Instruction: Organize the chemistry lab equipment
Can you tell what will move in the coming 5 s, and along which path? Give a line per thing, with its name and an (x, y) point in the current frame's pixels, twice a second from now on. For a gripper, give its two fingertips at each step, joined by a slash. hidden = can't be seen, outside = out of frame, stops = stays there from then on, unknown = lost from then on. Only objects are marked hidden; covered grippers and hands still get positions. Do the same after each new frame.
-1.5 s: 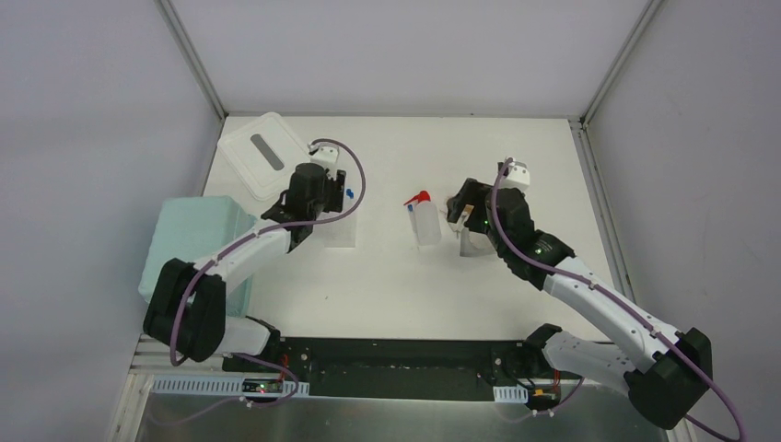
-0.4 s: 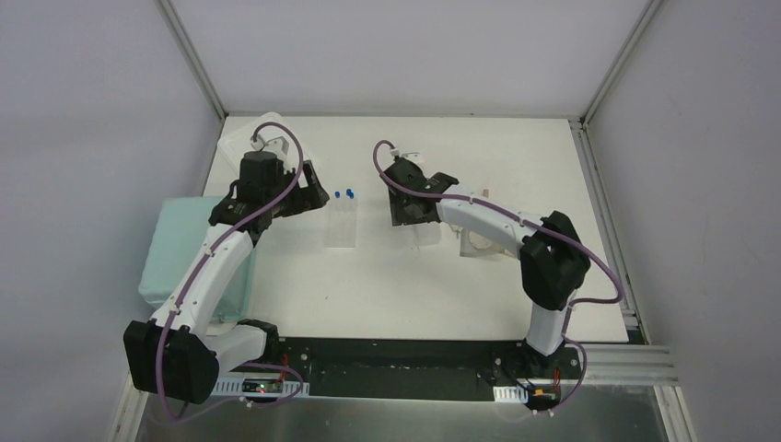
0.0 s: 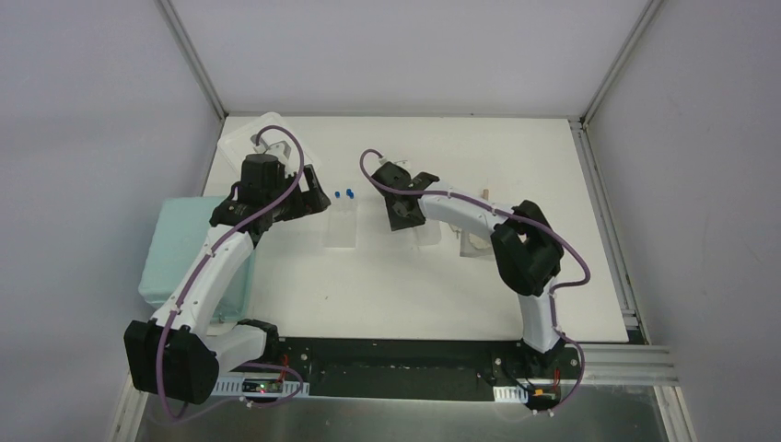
blue-capped test tube: (414, 227) (414, 227) (414, 227) (411, 228) (395, 233) (384, 229) (377, 227) (376, 228) (375, 228) (374, 228) hidden
robot's left gripper: (298, 208)/(328, 200) (299, 211)/(328, 204) (299, 212)/(328, 205) (301, 213)/(330, 206) (326, 222)/(349, 210) (344, 219)/(361, 204) (353, 218)/(366, 205) (364, 214)/(370, 208) (368, 214)/(372, 211) (369, 214)/(370, 213) (327, 194)/(329, 193)
robot's right gripper: (401, 226)/(412, 223) (413, 221)/(423, 219) (412, 227)/(419, 226) (410, 228)/(413, 227) (395, 238)/(397, 237) (382, 237)/(385, 235) (380, 235)/(383, 233) (377, 238)/(379, 236) (378, 238)/(380, 236) (376, 239)/(386, 230) (400, 214)/(426, 205)

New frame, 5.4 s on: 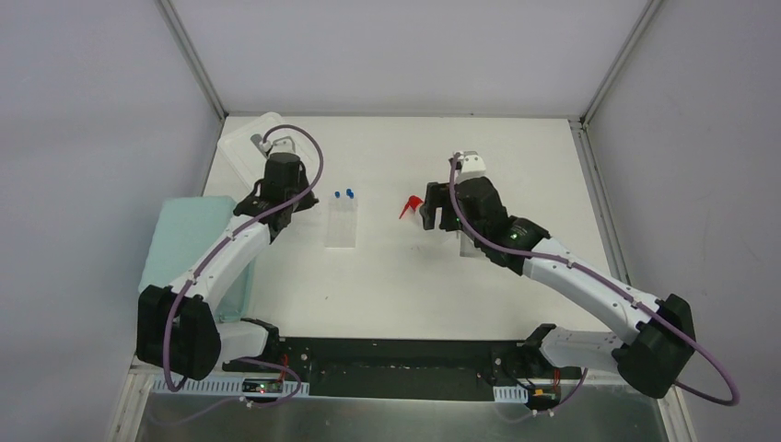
robot's left gripper: (309, 193)/(311, 193) (320, 183)/(322, 182) (324, 186)/(326, 186) (331, 193)/(333, 193) (334, 194)/(336, 194) (336, 193)/(338, 193) (331, 196)/(341, 198) (323, 189)/(338, 191) (288, 201)/(314, 200) (260, 228)/(283, 225) (256, 232)/(271, 231)
robot's right gripper: (422, 208)/(451, 204) (430, 206)/(460, 205) (430, 204)/(459, 204) (432, 204)/(460, 204) (432, 206)/(461, 206) (432, 205)/(462, 206) (433, 205)/(462, 206) (434, 207)/(463, 208) (438, 204)/(468, 206) (452, 200)/(481, 204) (457, 202)/(485, 207)

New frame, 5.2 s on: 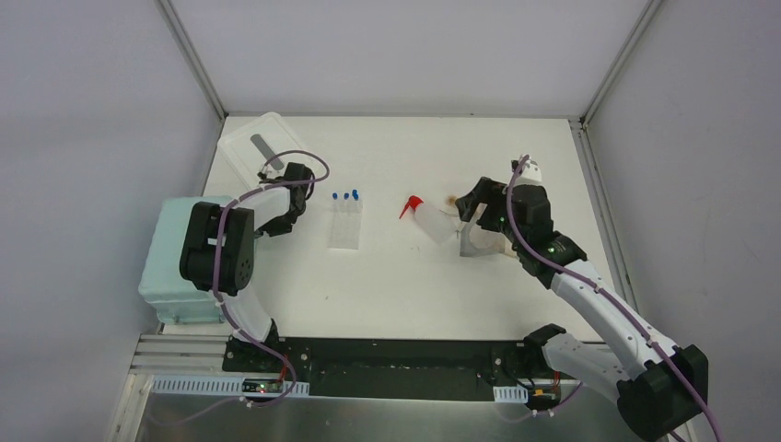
teal plastic bin: (196, 259) (196, 259) (202, 256) (230, 246) (238, 243) (240, 243) (241, 243) (247, 237) (249, 237) (250, 232) (244, 232)
robot's left gripper: (252, 234)/(266, 233) (249, 236)/(259, 237) (255, 238)/(257, 239) (276, 222)/(277, 222) (279, 223)/(284, 223) (280, 226)/(284, 226) (282, 228)/(283, 228) (289, 211)/(290, 211) (286, 191)/(287, 191) (279, 183)/(280, 183) (261, 185)/(262, 185)
robot's right gripper: (458, 200)/(485, 207) (460, 199)/(487, 206) (460, 199)/(487, 206) (465, 197)/(492, 204) (469, 197)/(496, 205) (472, 199)/(499, 207) (475, 199)/(503, 207) stops

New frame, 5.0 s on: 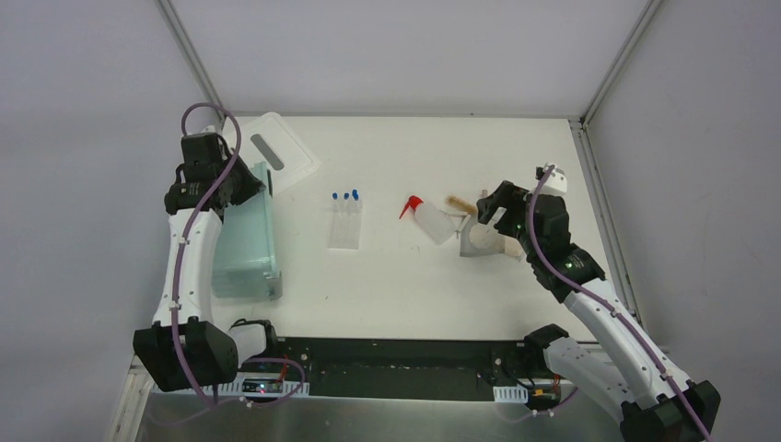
teal plastic bin: (244, 232) (241, 235) (240, 238) (239, 240) (237, 242) (232, 243) (241, 239) (261, 233) (279, 227) (287, 226) (285, 219)
robot's left gripper: (262, 185)/(262, 185) (243, 190)/(245, 189) (215, 204)/(223, 200) (208, 213)/(235, 203) (216, 214)/(245, 211) (203, 220)/(232, 220) (209, 222)/(216, 222) (221, 210)/(228, 210) (238, 218)/(244, 216) stops

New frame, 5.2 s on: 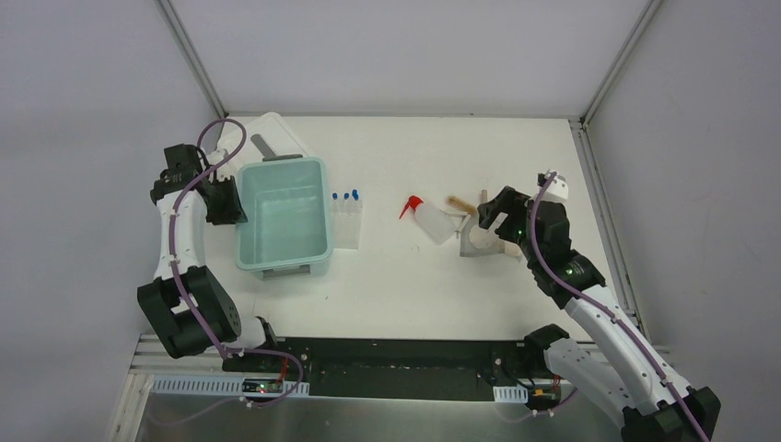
teal plastic bin: (284, 216) (287, 210) (292, 205) (297, 204) stops
wash bottle with red nozzle: (431, 220) (431, 220) (431, 220) (431, 220) (431, 220) (431, 220) (431, 220) (431, 219) (432, 203) (422, 184) (414, 176)
blue-capped test tube: (334, 212) (336, 212) (340, 211) (345, 211) stops
robot's left gripper: (241, 218)/(246, 217) (250, 209)/(254, 208) (257, 201)/(261, 200) (267, 198)/(272, 197) (253, 208)/(281, 198) (233, 194)/(268, 184) (232, 194)/(265, 180) (234, 198)/(267, 183) (244, 184)/(277, 173) (324, 163)/(351, 158) (391, 166)/(416, 165)
robot's right gripper: (481, 206)/(509, 215) (480, 206)/(508, 215) (478, 209)/(506, 218) (473, 216)/(500, 224) (458, 226)/(492, 230) (433, 216)/(466, 212) (425, 230)/(454, 222) (426, 232)/(452, 221) (427, 230)/(445, 222) (415, 196)/(434, 190) (398, 203)/(418, 196)

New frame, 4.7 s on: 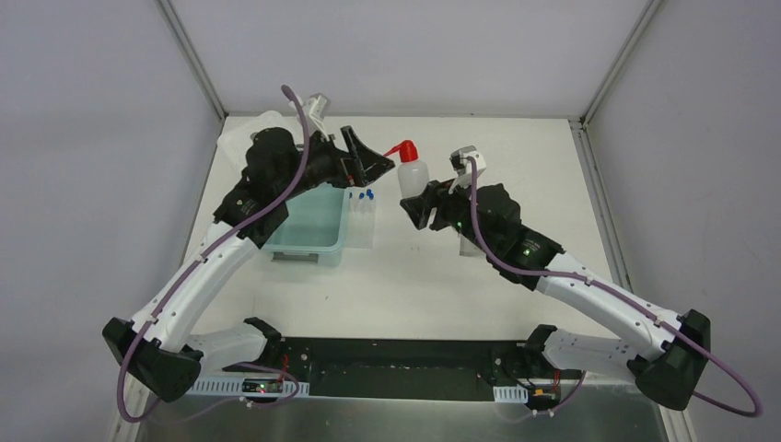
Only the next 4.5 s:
wash bottle with red nozzle: (414, 176) (414, 176) (413, 178) (393, 187) (317, 180) (317, 203) (318, 219) (322, 222) stops
robot's left gripper: (368, 160)/(392, 160) (396, 165)/(421, 165) (411, 173)/(428, 172) (393, 181)/(411, 181) (307, 167)/(329, 165) (303, 201)/(325, 200) (314, 214)/(334, 213) (313, 218)/(338, 218) (305, 210)/(333, 210) (294, 184)/(325, 184)
robot's right gripper: (403, 200)/(422, 193) (398, 203)/(418, 195) (402, 200)/(422, 194) (400, 200)/(435, 191) (452, 182)/(486, 189) (473, 195)/(504, 209) (481, 200)/(511, 216) (484, 203)/(514, 219) (501, 206)/(526, 223) (498, 224)/(514, 236)

